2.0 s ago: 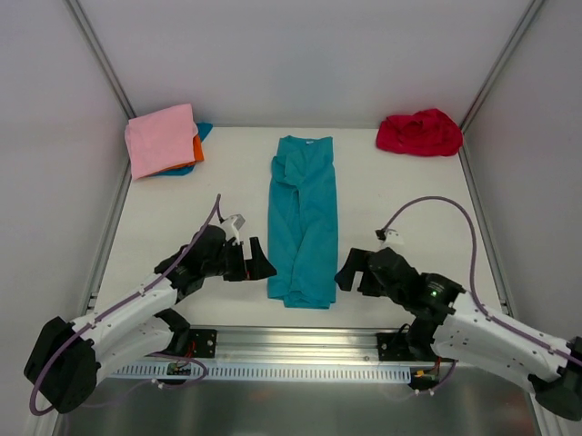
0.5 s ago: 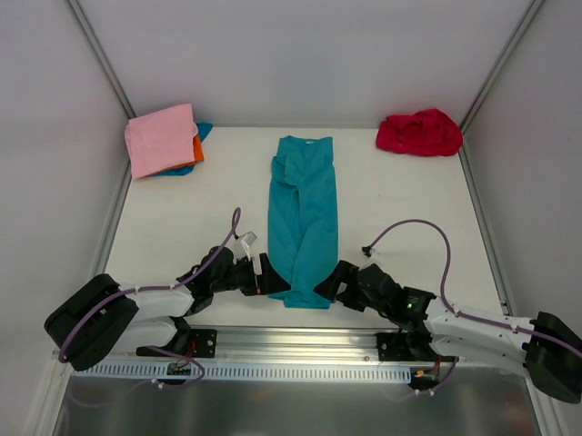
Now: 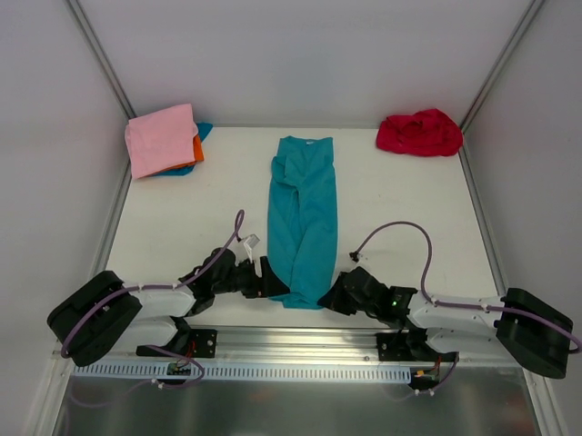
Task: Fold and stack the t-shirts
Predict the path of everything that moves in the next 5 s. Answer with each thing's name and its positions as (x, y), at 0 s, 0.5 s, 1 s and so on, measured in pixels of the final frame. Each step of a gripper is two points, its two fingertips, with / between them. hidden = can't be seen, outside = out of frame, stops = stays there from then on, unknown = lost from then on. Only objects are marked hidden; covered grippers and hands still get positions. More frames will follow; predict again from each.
teal t-shirt: (303, 223) (303, 224) (303, 227) (304, 230) (304, 218) (301, 207) (299, 201) stops
robot's left gripper: (276, 290)/(289, 289) (278, 297)/(278, 297) (277, 298)/(277, 298) (275, 298)/(276, 298) (290, 279)/(290, 279) (285, 245)/(286, 245) (284, 213)/(285, 213) (255, 205)/(283, 198) (249, 257)/(274, 252) (261, 247)/(283, 244) (266, 243)/(287, 240)
robot's right gripper: (319, 302)/(319, 302) (320, 305)/(320, 305) (327, 315)/(327, 315) (329, 305)/(329, 305) (328, 281)/(328, 281) (324, 251)/(324, 251) (317, 217)/(317, 217) (317, 195)/(345, 199) (324, 249)/(351, 254) (319, 252)/(342, 259) (310, 242)/(326, 247)

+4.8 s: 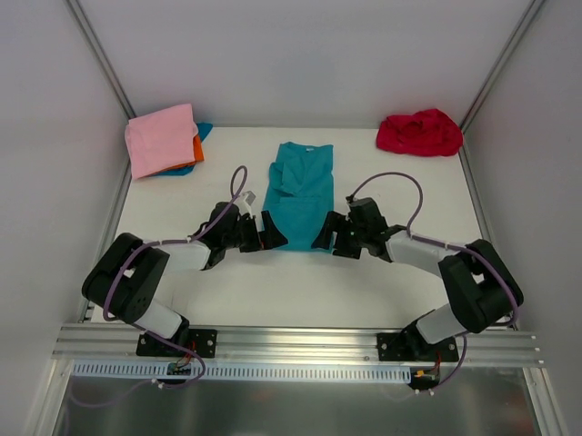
teal t-shirt: (300, 199) (300, 203) (304, 216) (304, 235) (306, 242) (311, 240) (313, 226) (315, 213) (317, 200) (316, 194) (316, 193)
robot's left gripper: (265, 243)/(287, 240) (274, 247)/(275, 247) (273, 256)/(274, 256) (271, 289)/(272, 289) (274, 289)/(275, 289) (280, 279)/(281, 279) (286, 254)/(287, 254) (289, 224)/(290, 224) (298, 182)/(301, 181) (267, 193)/(289, 181) (270, 209)/(290, 201)
robot's right gripper: (312, 246)/(333, 252) (317, 246)/(318, 247) (325, 263)/(325, 263) (322, 291)/(323, 291) (331, 292)/(331, 292) (336, 286)/(336, 286) (339, 258)/(339, 258) (340, 229)/(340, 229) (337, 181)/(337, 181) (333, 167)/(357, 176) (340, 210)/(364, 218)

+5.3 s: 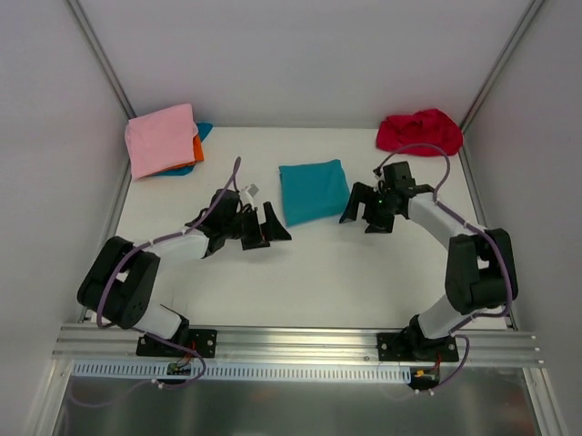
teal t-shirt: (316, 193) (316, 193) (309, 193) (311, 209) (310, 231) (315, 238) stops
robot's left gripper: (270, 242)/(291, 236) (267, 250)/(286, 254) (249, 263)/(269, 266) (247, 265)/(267, 267) (245, 266)/(266, 269) (245, 274)/(266, 275) stops
robot's right gripper: (341, 221)/(365, 229) (321, 152)/(344, 160) (295, 185)/(316, 194) (297, 206)/(318, 216) (293, 230)/(315, 238) (301, 211)/(327, 217) (291, 231)/(323, 224) (287, 252)/(317, 241) (277, 256)/(307, 246) (275, 264)/(304, 255) (280, 265)/(301, 258)

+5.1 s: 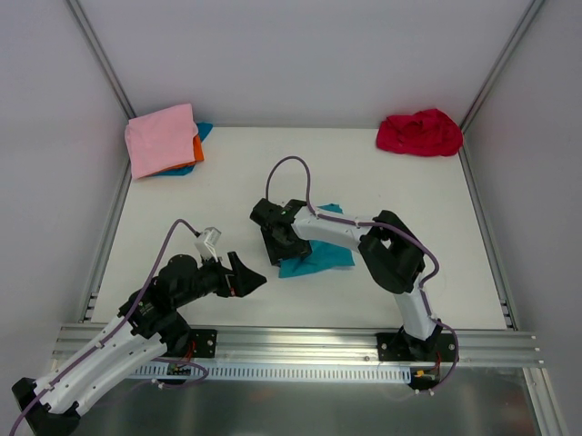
robot's left gripper: (244, 276)/(265, 277) (243, 277)/(264, 279) (242, 279)/(264, 279) (250, 274)/(273, 269) (262, 264)/(281, 255) (276, 256)/(290, 243) (271, 251)/(286, 238) (276, 247)/(292, 234) (280, 245)/(294, 232) (285, 247)/(297, 234) (289, 248)/(292, 245)
robot's right gripper: (281, 264)/(300, 258) (288, 262)/(296, 260) (291, 261)/(293, 260) (295, 263)/(297, 263) (297, 262)/(299, 262) (301, 260)/(303, 259) (299, 262)/(301, 262) (301, 262)/(303, 262) (302, 261)/(304, 261) (300, 262)/(302, 261) (296, 265)/(298, 264)

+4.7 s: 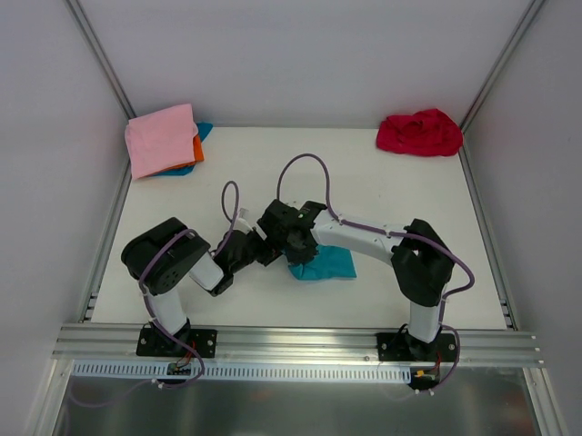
teal t-shirt: (318, 247) (316, 250) (309, 246) (302, 241) (294, 237) (278, 221) (258, 199) (239, 176) (224, 161) (210, 147) (201, 129)
robot's left gripper: (286, 247)/(296, 237) (289, 248)/(291, 246) (286, 238)/(287, 238) (279, 208)/(280, 208) (272, 231)/(273, 231) (260, 206)/(261, 206) (241, 191)/(242, 191) (220, 159)/(222, 159) (199, 146)/(201, 146) (199, 135)/(201, 135) (183, 114)/(185, 114)
robot's right gripper: (299, 263)/(301, 263) (296, 266)/(298, 265) (285, 269)/(316, 260) (324, 254)/(358, 248) (368, 265)/(403, 260) (376, 271)/(411, 267) (382, 279)/(416, 276) (384, 281)/(418, 279) stops

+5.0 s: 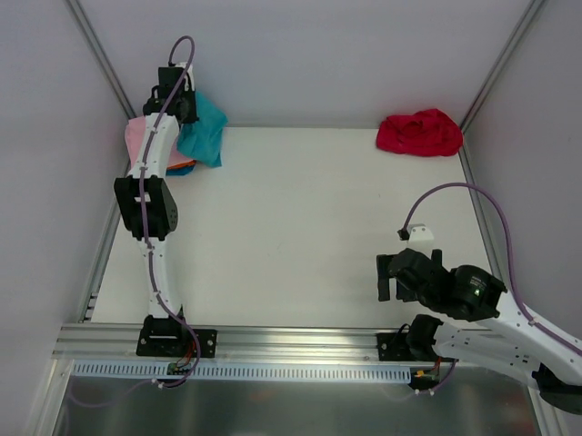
teal t-shirt: (201, 130) (197, 123) (194, 116) (195, 116) (186, 117) (171, 113) (177, 113) (178, 112) (176, 118) (173, 126) (169, 134)
robot's left gripper: (189, 117)/(190, 117) (173, 108)/(174, 107) (186, 104)/(187, 104) (188, 102)/(190, 102) (175, 105)/(176, 105) (155, 103)/(157, 102) (165, 102)/(166, 101) (164, 100)/(166, 99) (160, 105)/(162, 104) (157, 115)/(159, 115) (143, 126)/(145, 125)

